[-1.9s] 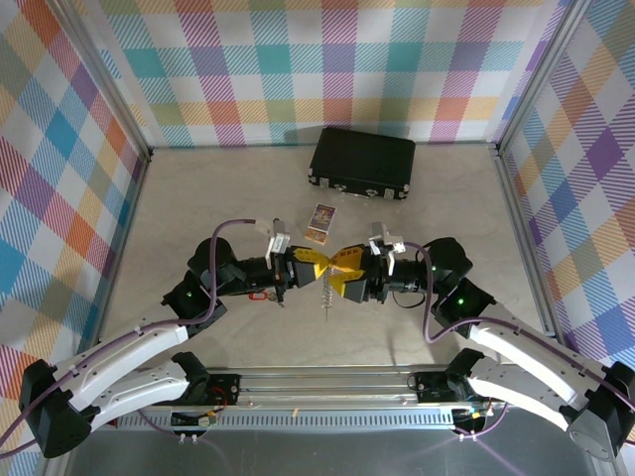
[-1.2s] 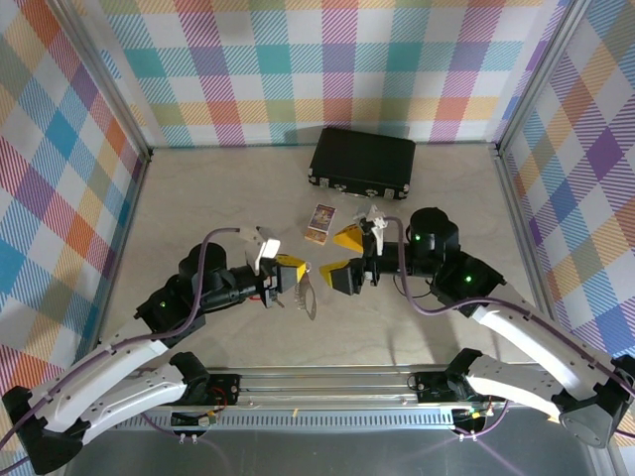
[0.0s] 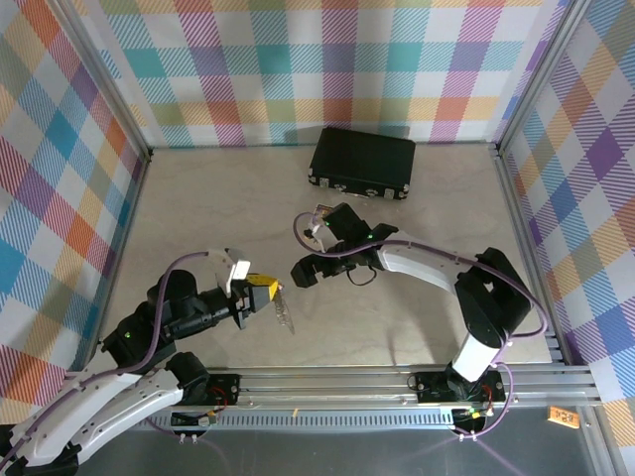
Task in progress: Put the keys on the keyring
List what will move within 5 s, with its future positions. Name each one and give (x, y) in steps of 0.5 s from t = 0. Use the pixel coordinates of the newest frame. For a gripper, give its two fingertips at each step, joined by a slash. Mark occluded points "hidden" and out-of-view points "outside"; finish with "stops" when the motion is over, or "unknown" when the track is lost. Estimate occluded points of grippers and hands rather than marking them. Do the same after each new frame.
metal keyring holder with small rings: (284, 309) (286, 314) (282, 319) (281, 321) (280, 324) (281, 325) (284, 318) (287, 321) (291, 314) (295, 311) (298, 309)
key with red tag: hidden hidden hidden hidden hidden hidden hidden hidden (330, 307) (341, 307) (350, 307)
robot's left gripper: (277, 282)/(278, 283) (276, 292)/(276, 293) (276, 296)/(276, 296) (275, 297)/(275, 298) (274, 298)/(274, 299) (275, 299)/(275, 299) (275, 298)/(276, 299) (279, 297)/(279, 297) (287, 290)/(287, 290) stops
robot's right gripper: (295, 280)/(319, 267) (276, 300)/(292, 282) (268, 305)/(279, 288) (264, 305)/(272, 291) (264, 302)/(269, 293) (265, 296)/(268, 290) (268, 296)/(269, 294) (277, 291)/(278, 290) (333, 298)/(334, 298) (350, 301)/(354, 299) (349, 297)/(359, 293)

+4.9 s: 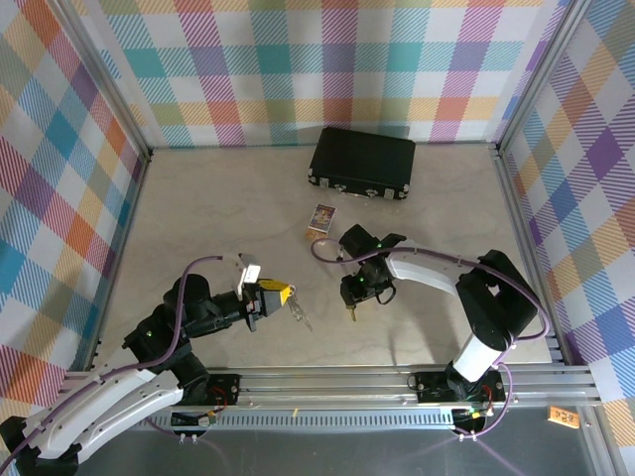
robot's right gripper: (349, 299)/(360, 295) (345, 296)/(353, 292) (349, 300)/(353, 298) (351, 299)/(352, 299) (357, 302)/(357, 302) (365, 298)/(365, 298) (361, 297)/(367, 295) (348, 277)/(364, 272) (362, 297)/(376, 296) (362, 299)/(373, 299) (364, 300)/(372, 300)

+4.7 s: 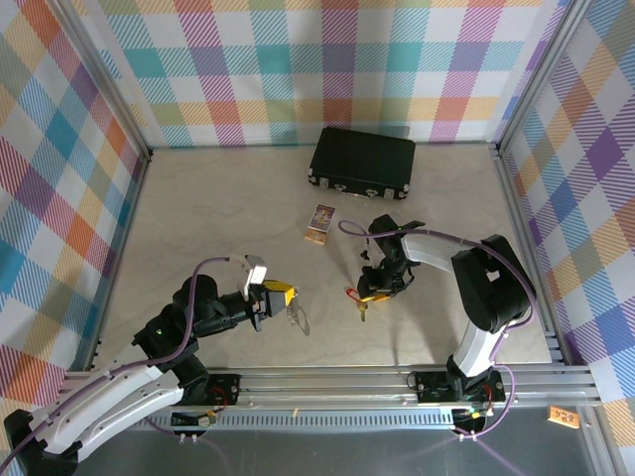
metal keyring holder with small rings: (298, 313) (299, 312) (300, 310) (300, 309) (299, 311) (298, 312) (300, 311) (303, 311) (305, 313) (311, 309) (309, 307)
key with red tag: (357, 302) (357, 302) (357, 302) (357, 303) (356, 304) (355, 304) (354, 297) (346, 287) (337, 282) (333, 285) (329, 288)
robot's left gripper: (293, 289)/(293, 290) (294, 290)/(294, 290) (294, 289)/(294, 289) (294, 289)/(294, 290) (294, 289)/(295, 290) (294, 289)/(295, 290) (295, 289)/(295, 290) (296, 289)/(296, 289) (304, 285)/(304, 286) (308, 284)/(308, 285) (308, 281)/(309, 282)
robot's right gripper: (363, 300)/(372, 299) (363, 299)/(370, 299) (362, 300)/(367, 300) (362, 300)/(367, 300) (362, 301)/(365, 301) (361, 302)/(362, 302) (361, 299)/(362, 299) (351, 284)/(351, 284) (338, 271)/(338, 270) (335, 279)/(335, 279) (330, 282)/(330, 282)

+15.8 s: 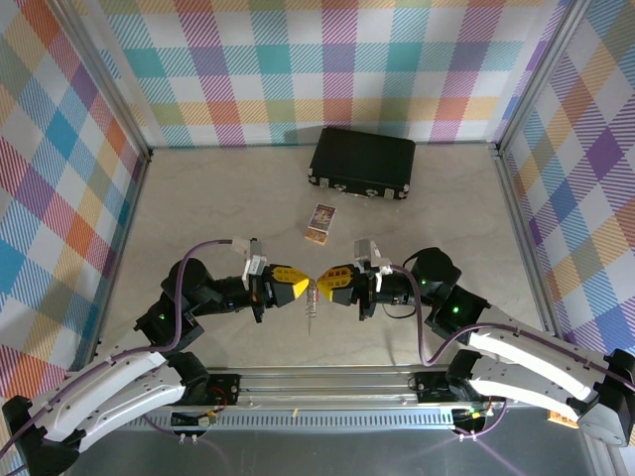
metal keyring holder with small rings: (311, 304) (312, 303) (315, 297) (319, 291) (318, 288) (315, 288) (312, 288) (313, 288) (316, 290) stops
key with red tag: (316, 291) (315, 290) (316, 286) (320, 278) (320, 275) (321, 275) (322, 277) (323, 277) (325, 278) (330, 280) (331, 281)
robot's left gripper: (308, 279)/(308, 280) (310, 279)/(310, 280) (311, 272)/(311, 273) (315, 262)/(315, 263) (316, 260)/(316, 261) (316, 260)/(316, 261) (316, 260)/(316, 261) (316, 260)/(316, 261) (316, 261)/(316, 262) (311, 261)/(314, 270) (314, 275)/(316, 282)
robot's right gripper: (318, 285)/(318, 284) (322, 290)/(322, 286) (325, 287)/(328, 266) (316, 278)/(324, 255) (322, 270)/(331, 249) (319, 270)/(325, 257) (320, 270)/(324, 258) (319, 268)/(322, 260) (319, 266)/(319, 265) (323, 269)/(323, 268) (324, 276)/(325, 276)

